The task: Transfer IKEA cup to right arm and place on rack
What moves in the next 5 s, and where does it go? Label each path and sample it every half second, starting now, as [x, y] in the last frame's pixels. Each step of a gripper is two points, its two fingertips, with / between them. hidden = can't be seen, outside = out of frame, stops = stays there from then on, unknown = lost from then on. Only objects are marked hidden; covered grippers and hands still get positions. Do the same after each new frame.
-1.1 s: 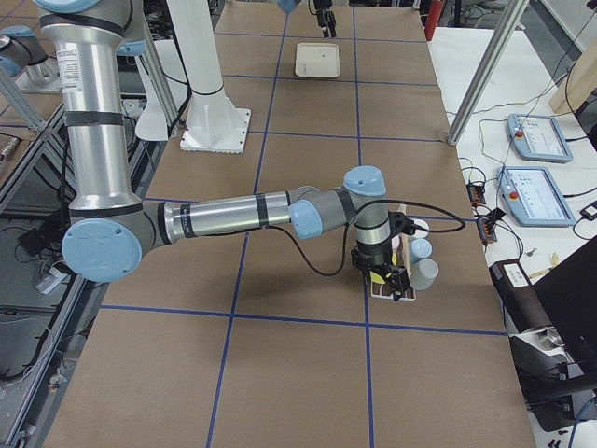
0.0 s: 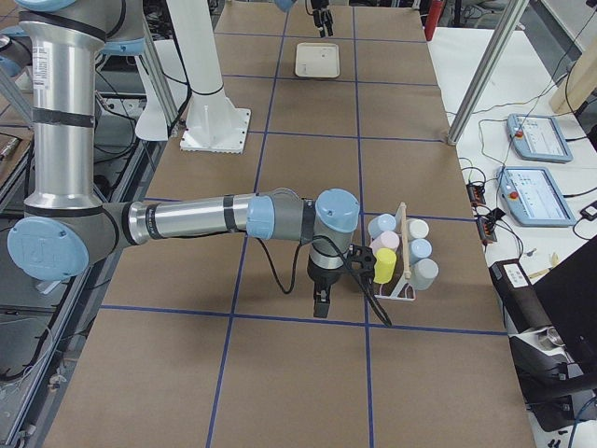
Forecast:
robot's left gripper: [331, 39]/[324, 40] [338, 26]/[329, 33] [339, 3]/[332, 14] outside outside stops

